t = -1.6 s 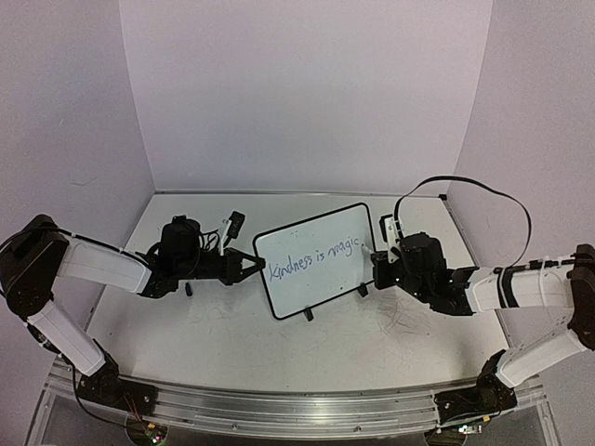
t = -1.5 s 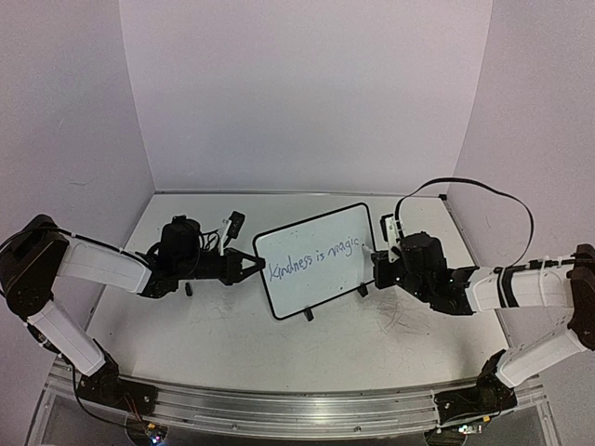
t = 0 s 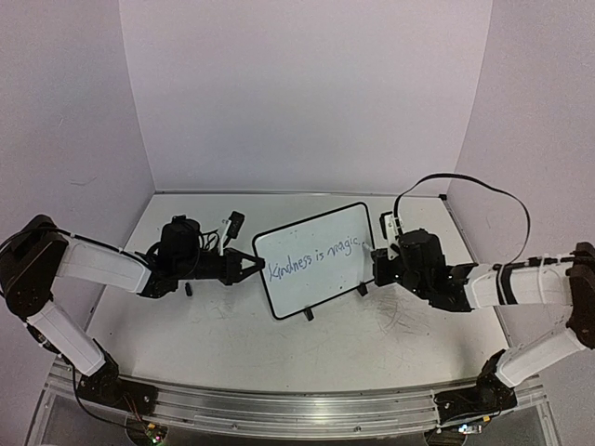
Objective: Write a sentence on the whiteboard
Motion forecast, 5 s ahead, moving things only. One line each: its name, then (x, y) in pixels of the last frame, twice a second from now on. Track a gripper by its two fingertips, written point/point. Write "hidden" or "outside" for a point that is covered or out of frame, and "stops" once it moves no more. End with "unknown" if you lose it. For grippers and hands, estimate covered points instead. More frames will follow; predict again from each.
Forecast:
white marker pen: (379, 256) (397, 248) (399, 241) (397, 237) (400, 232) (387, 212) (348, 214) (321, 225) (320, 230) (319, 234) (310, 240)
dark marker cap: (189, 289) (189, 289) (189, 289) (189, 289) (188, 289) (200, 223) hidden hidden hidden hidden hidden
left gripper: (264, 260)/(264, 266) (235, 235)/(236, 240) (206, 247)/(182, 259) (196, 277)/(165, 287) (194, 288)/(178, 291) (202, 225)/(199, 228) (235, 228)/(235, 234) (257, 262)/(257, 269) stops
right gripper: (373, 250)/(370, 255) (392, 243)/(389, 247) (394, 236)/(391, 241) (392, 233)/(389, 238) (395, 228)/(393, 232) (382, 209)/(380, 214) (344, 212)/(343, 217) (318, 223)/(317, 229) (313, 228)/(313, 234) (308, 233)/(309, 239) (297, 240)/(299, 246)

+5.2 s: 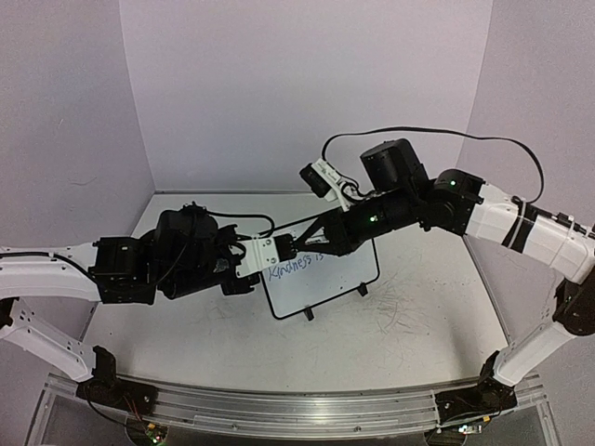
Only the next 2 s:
white marker pen: (305, 242) (291, 267) (390, 262) (436, 269) (419, 292)
dark marker cap: hidden hidden hidden (422, 261) (411, 277)
left gripper: (259, 267)/(259, 273) (268, 278)/(268, 283) (236, 200)/(259, 213) (216, 160)/(249, 173) (206, 164)/(237, 170)
right gripper: (293, 242)/(295, 248) (281, 267)/(284, 272) (381, 259)/(381, 264) (435, 257)/(434, 264) (434, 262)/(437, 275)

